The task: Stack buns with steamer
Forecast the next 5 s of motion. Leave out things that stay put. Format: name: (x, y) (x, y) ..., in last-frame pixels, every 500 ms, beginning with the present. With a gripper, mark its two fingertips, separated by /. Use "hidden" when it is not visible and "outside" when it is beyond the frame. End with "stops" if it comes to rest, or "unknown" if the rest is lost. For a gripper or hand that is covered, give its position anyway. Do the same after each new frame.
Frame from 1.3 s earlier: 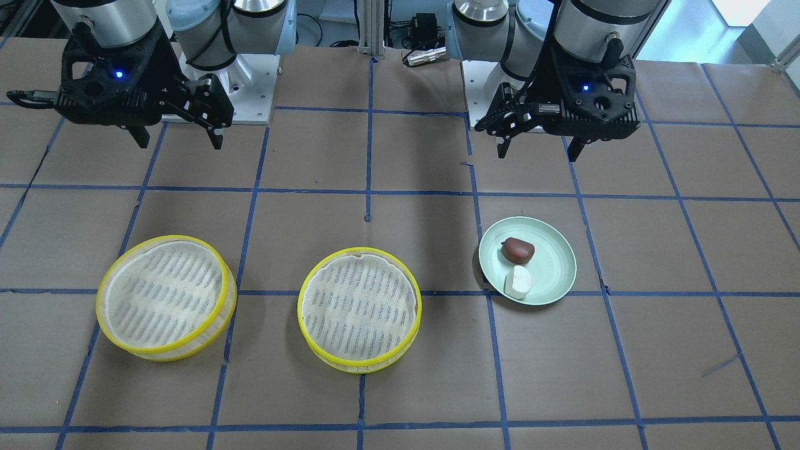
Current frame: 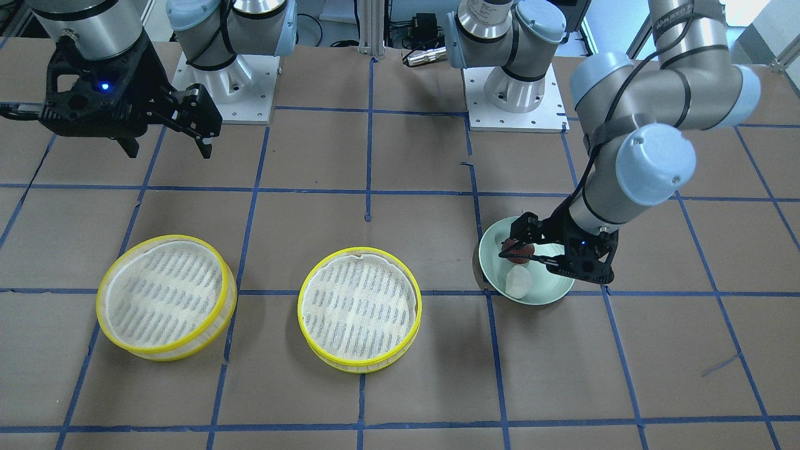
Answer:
yellow-rimmed steamer tray: (166, 297) (166, 297) (166, 297) (166, 297) (166, 297) (166, 297) (188, 294) (222, 289) (259, 285) (321, 288) (343, 291)
white bun: (518, 283) (518, 283) (504, 279) (482, 274) (424, 300) (361, 329) (340, 339) (340, 339) (340, 339) hidden hidden
robot's left gripper: (567, 255)/(520, 245) (542, 284)/(502, 274) (523, 283)/(509, 279) (493, 279)/(489, 279) (399, 285)/(391, 290) (386, 281)/(357, 309) (413, 279)/(378, 303) (501, 265)/(456, 272) (535, 245)/(493, 248) (530, 248)/(502, 250) (518, 257)/(511, 258)
robot's right gripper: (206, 155)/(138, 154) (132, 206)/(66, 205) (103, 266)/(44, 264) (110, 274)/(56, 272) (129, 282)/(81, 281) (127, 286)/(96, 285) (102, 288)/(97, 288) (92, 276)/(87, 276) (197, 263)/(192, 262) (278, 262)/(274, 261) (296, 270)/(292, 269)

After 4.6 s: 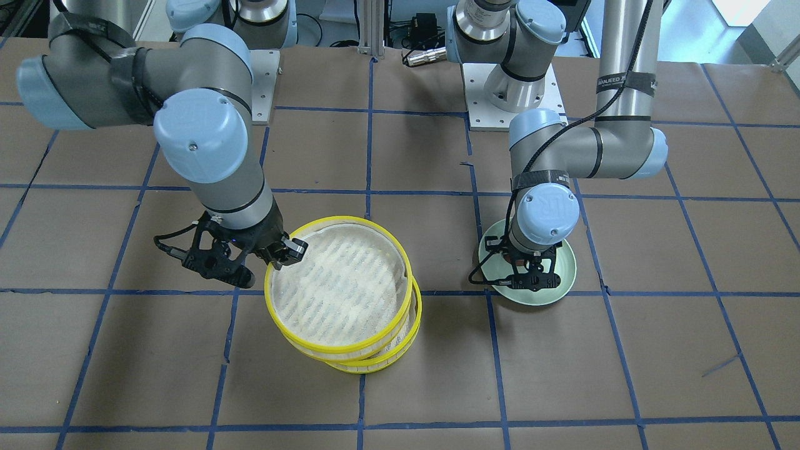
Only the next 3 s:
yellow-rimmed steamer tray: (339, 289) (345, 291) (351, 294) (357, 296) stops
brown bun: hidden hidden hidden (395, 269) (388, 264) (379, 263) (369, 274)
robot's left gripper: (525, 250)/(509, 251) (509, 258)/(504, 259) (454, 270)/(450, 273) (404, 267)/(400, 272) (398, 254)/(380, 279) (418, 254)/(391, 283) (499, 231)/(452, 236)
robot's right gripper: (288, 265)/(283, 264) (297, 271)/(293, 269) (300, 271)/(295, 270) (301, 271)/(296, 269) (297, 274)/(256, 263) (221, 230)/(161, 221) (220, 135)/(153, 132)

